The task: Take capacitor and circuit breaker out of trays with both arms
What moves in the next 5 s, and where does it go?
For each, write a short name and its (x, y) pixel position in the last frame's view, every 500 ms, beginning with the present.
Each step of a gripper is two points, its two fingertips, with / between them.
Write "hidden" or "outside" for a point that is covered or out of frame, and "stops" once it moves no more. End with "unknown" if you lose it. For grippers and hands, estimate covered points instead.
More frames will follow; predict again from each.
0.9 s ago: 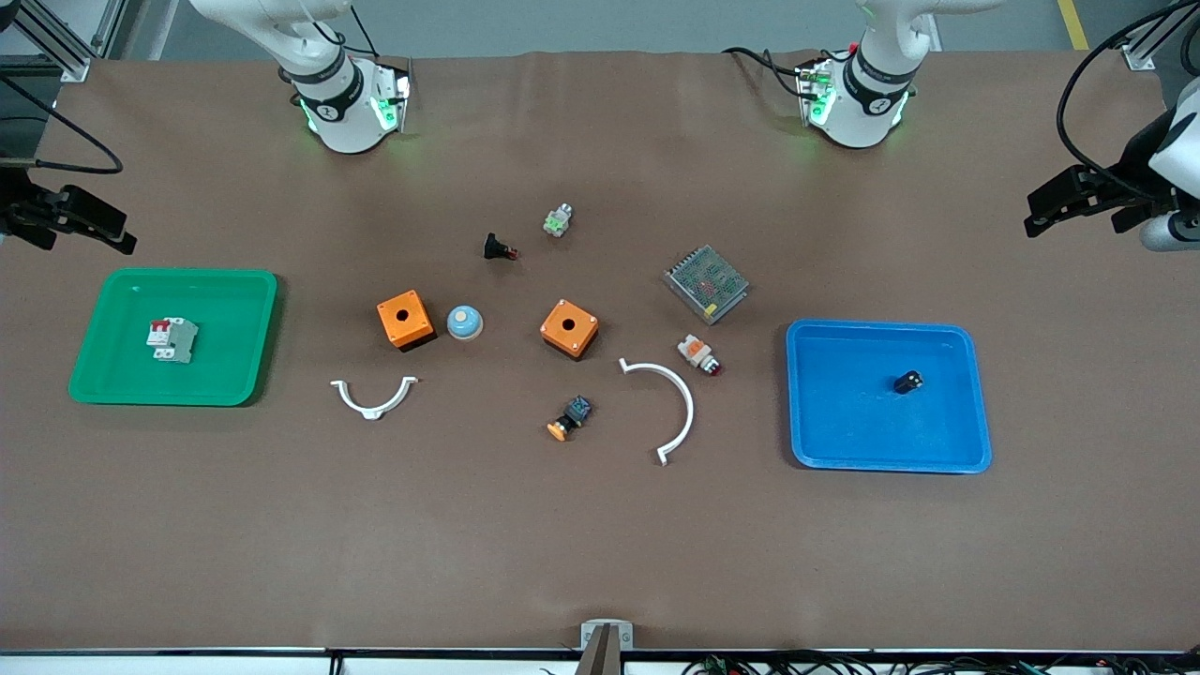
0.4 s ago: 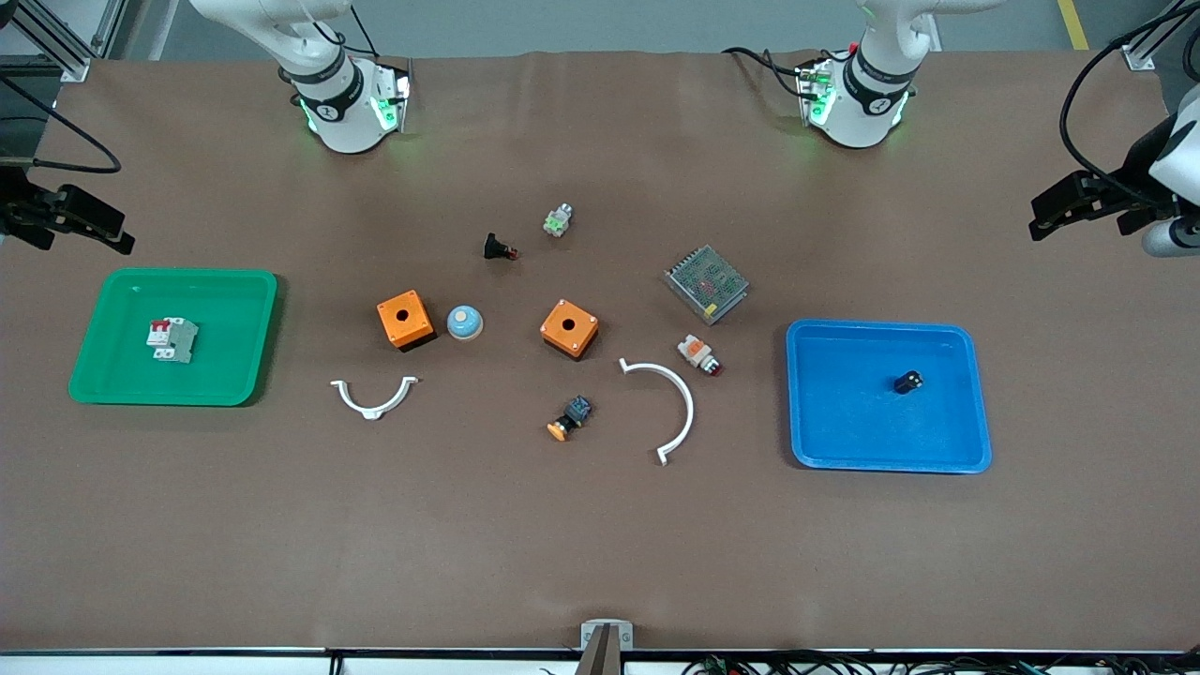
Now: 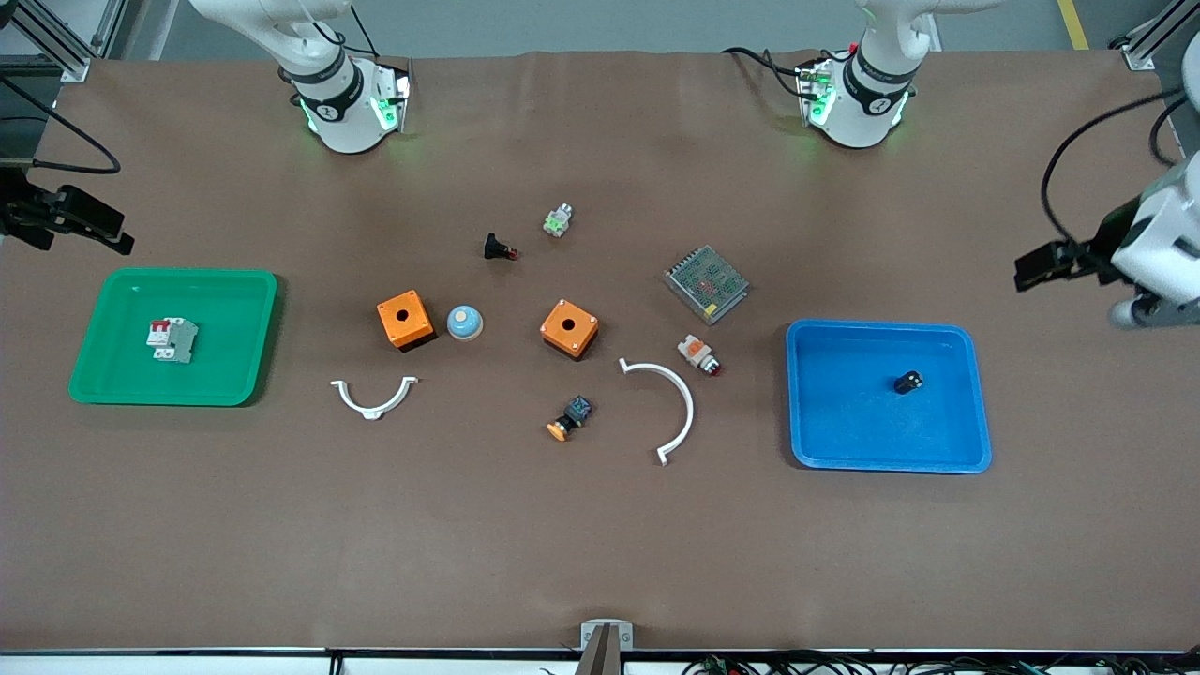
small black capacitor: (907, 383) (907, 383) (907, 383) (907, 383) (907, 383) (907, 383) (831, 365) (728, 338) (645, 317) hidden hidden
robot's left gripper: (1021, 285)/(1096, 278) (956, 349)/(1016, 343) (915, 371)/(960, 367) (903, 382)/(942, 379) (902, 385)/(924, 384) (903, 390)/(921, 389) (829, 372)/(848, 370) (715, 347)/(733, 341) (642, 315)/(658, 307) (629, 315)/(643, 305) (624, 338)/(655, 316)
robot's right gripper: (54, 243)/(129, 248) (54, 244)/(129, 248) (61, 248)/(135, 251) (43, 260)/(115, 269) (37, 334)/(104, 335) (67, 353)/(126, 352) (103, 345)/(155, 344) (130, 337)/(179, 337) (144, 337)/(175, 336) (151, 337)/(171, 337) (131, 334)/(153, 332)

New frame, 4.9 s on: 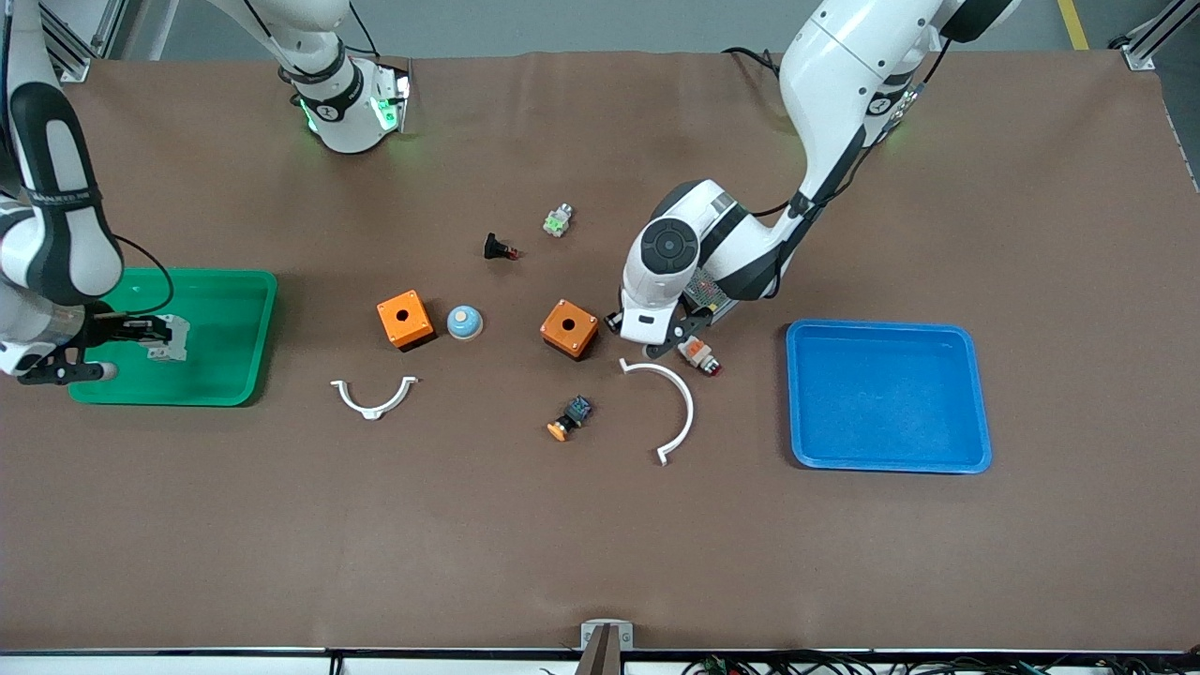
white and red circuit breaker: (167, 337) (251, 343) (334, 349) (415, 356) (477, 364) (485, 367) stops
robot's left gripper: (622, 326)/(646, 309) (706, 382)/(751, 352) (866, 395)/(921, 359) (971, 349)/(1043, 321) (1050, 272)/(1130, 257) (1054, 221)/(1131, 210) (1033, 212)/(1110, 204) (1027, 217)/(1105, 210) (1020, 219)/(1098, 213) (1001, 221)/(1080, 218) (1011, 227)/(1091, 224)
robot's right gripper: (143, 336)/(164, 334) (138, 336)/(164, 334) (292, 345)/(317, 345) (397, 351)/(420, 353) (465, 357)/(486, 360) (476, 367)/(497, 369) (402, 316)/(456, 325) (256, 246)/(317, 254) (142, 245)/(202, 247) (81, 246)/(149, 247) (57, 251)/(130, 253)

